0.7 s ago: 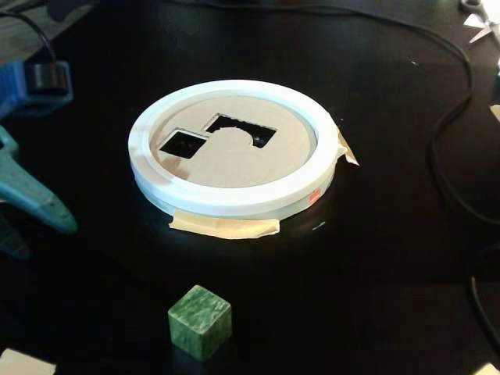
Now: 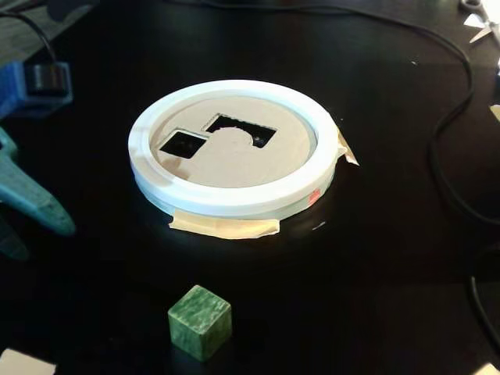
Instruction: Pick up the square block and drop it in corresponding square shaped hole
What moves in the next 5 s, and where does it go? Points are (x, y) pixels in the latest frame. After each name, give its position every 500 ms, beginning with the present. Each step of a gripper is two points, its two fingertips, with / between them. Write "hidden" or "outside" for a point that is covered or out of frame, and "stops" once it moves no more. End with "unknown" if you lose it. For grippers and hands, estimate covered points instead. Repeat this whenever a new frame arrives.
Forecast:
green cube block: (200, 323) (200, 323) (200, 323) (200, 323) (200, 323) (200, 323) (198, 321) (182, 312) (168, 299) (166, 246) (172, 122)
gripper: (43, 269)/(87, 256) (43, 269)/(87, 256) (61, 240)/(95, 208) (78, 173)/(128, 137) (147, 240)/(226, 264) (161, 285)/(238, 322) (158, 293)/(229, 331) (160, 296)/(203, 318) (160, 296)/(186, 310) (150, 251)/(177, 263) (164, 103)/(189, 107)

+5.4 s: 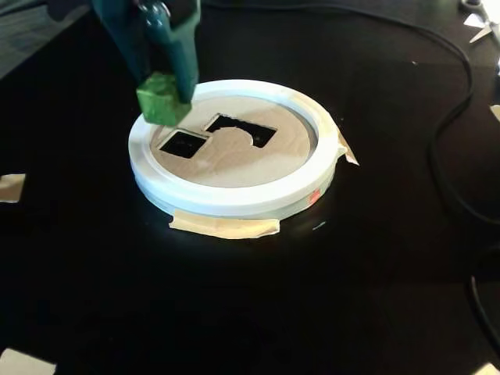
green cube block: (164, 99) (183, 121) (184, 129) (183, 140) (183, 140) (183, 141) (185, 137) (183, 141) stops
gripper: (153, 95)/(176, 100) (174, 119)/(196, 123) (172, 121)/(199, 126) (162, 113)/(214, 122) (175, 118)/(229, 129) (185, 135)/(238, 145) (184, 159)/(236, 172) (184, 131)/(241, 142) (143, 89)/(206, 91) (66, 170)/(105, 156) (80, 237)/(106, 219)

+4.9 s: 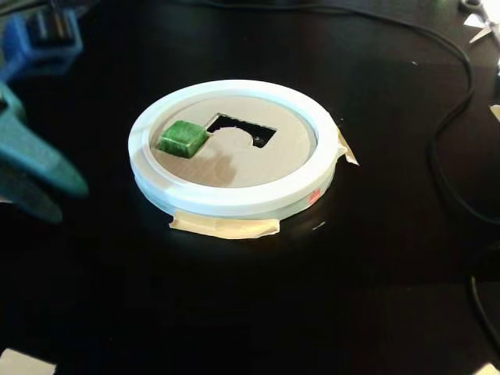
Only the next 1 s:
gripper: (81, 224)/(104, 204) (77, 259)/(107, 245) (77, 259)/(107, 244)

